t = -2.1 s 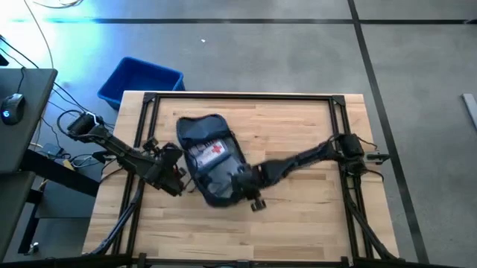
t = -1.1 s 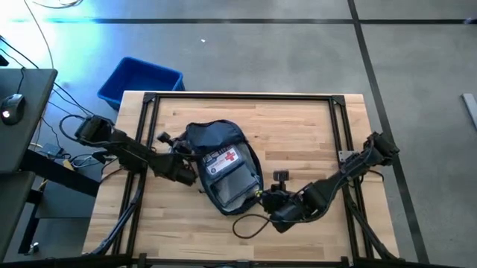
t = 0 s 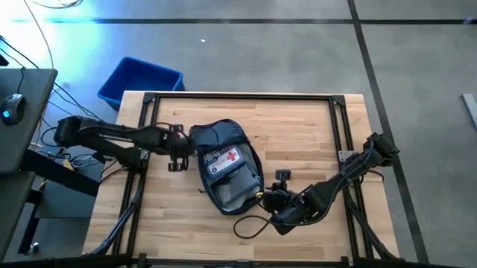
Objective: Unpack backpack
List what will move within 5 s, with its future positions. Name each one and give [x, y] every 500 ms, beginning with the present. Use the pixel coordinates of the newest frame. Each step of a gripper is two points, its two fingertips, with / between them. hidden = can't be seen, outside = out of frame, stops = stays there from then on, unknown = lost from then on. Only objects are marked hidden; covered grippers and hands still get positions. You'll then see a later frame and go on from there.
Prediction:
navy blue backpack: [227, 166] [227, 165] [229, 163] [236, 177] [234, 201] [237, 211] [237, 209] [230, 197] [222, 186] [223, 186] [230, 184]
robot's left gripper: [184, 147]/[184, 149] [197, 134]/[197, 143] [206, 115]/[207, 117] [231, 163]/[231, 168] [219, 202]/[218, 208] [226, 202]/[223, 213] [226, 182]/[227, 191] [216, 171]/[218, 180] [197, 213]/[194, 224] [192, 207]/[190, 216] [207, 208]/[207, 211]
robot's right gripper: [265, 193]/[266, 188] [265, 192]/[265, 187] [264, 193]/[265, 188] [267, 193]/[268, 188] [271, 188]/[272, 184] [274, 189]/[274, 185] [277, 252]/[275, 247] [264, 198]/[263, 194] [276, 184]/[277, 180] [252, 229]/[250, 224] [231, 236]/[229, 228]

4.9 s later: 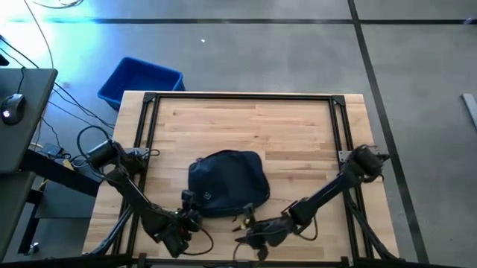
navy blue backpack: [228, 184] [240, 182] [241, 183] [238, 186] [234, 191] [232, 195] [233, 197] [231, 198] [233, 198] [236, 197] [238, 197]
robot's left gripper: [203, 206]/[202, 212] [225, 214]/[225, 214] [227, 216]/[227, 216] [220, 218]/[220, 218] [199, 208]/[199, 208] [204, 215]/[205, 224] [245, 224]/[244, 233] [232, 237]/[232, 237] [217, 208]/[217, 213] [237, 237]/[236, 245] [240, 234]/[240, 236]
robot's right gripper: [235, 239]/[233, 232] [227, 225]/[227, 216] [222, 221]/[222, 215] [229, 223]/[229, 223] [258, 219]/[258, 219] [246, 233]/[246, 233] [246, 235]/[246, 235] [261, 232]/[261, 232] [253, 243]/[253, 243] [237, 237]/[237, 237] [242, 237]/[242, 237]

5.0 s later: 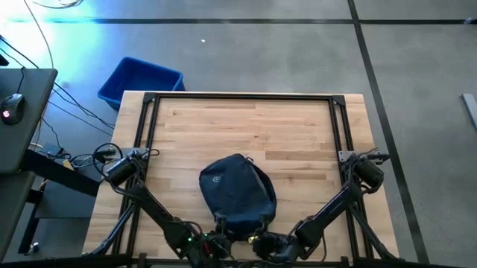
navy blue backpack: [238, 197] [240, 197] [241, 197] [242, 197] [240, 197] [230, 200] stops
robot's left gripper: [240, 234]/[240, 236] [222, 229]/[222, 229] [213, 224]/[214, 225] [230, 225]/[230, 234] [230, 230]/[230, 230] [212, 225]/[212, 225] [216, 233]/[216, 235] [225, 238]/[224, 245] [238, 230]/[238, 236] [234, 238]/[234, 242] [235, 237]/[234, 241]
robot's right gripper: [242, 237]/[242, 237] [267, 218]/[267, 218] [238, 237]/[238, 237] [236, 236]/[236, 236] [245, 236]/[245, 236] [276, 210]/[276, 210] [250, 236]/[250, 235] [243, 239]/[242, 225] [245, 238]/[245, 237] [249, 236]/[249, 236] [241, 238]/[241, 227]

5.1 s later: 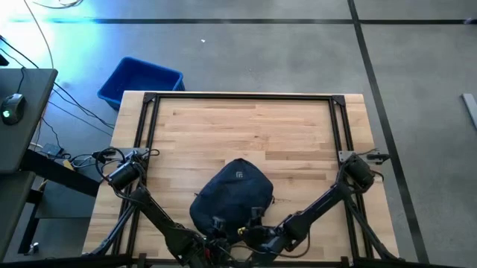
navy blue backpack: [232, 201] [232, 199] [229, 199] [226, 198] [214, 195] [207, 196] stops
robot's left gripper: [235, 237]/[234, 242] [232, 236]/[231, 238] [220, 238]/[220, 238] [229, 243]/[229, 243] [211, 228]/[211, 228] [199, 228]/[199, 228] [202, 229]/[204, 236] [197, 201]/[199, 206] [184, 164]/[185, 165] [190, 159]/[190, 160] [183, 158]/[182, 159]
robot's right gripper: [241, 237]/[241, 227] [247, 233]/[247, 233] [275, 199]/[275, 199] [272, 198]/[273, 197] [246, 196]/[248, 187] [239, 201]/[240, 192] [238, 196]/[240, 185] [280, 182]/[282, 175] [305, 170]/[306, 169] [302, 159]/[302, 159] [300, 159]/[300, 159]

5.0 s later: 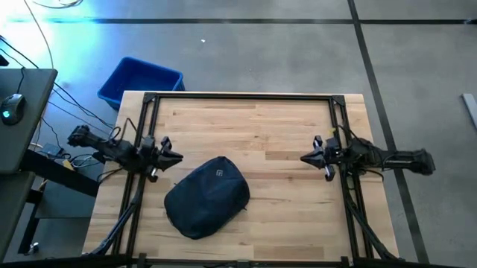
robot's right gripper: [300, 159]/[300, 159] [301, 156]/[301, 156] [299, 153]/[299, 153] [299, 152]/[299, 152] [298, 149]/[298, 149] stops

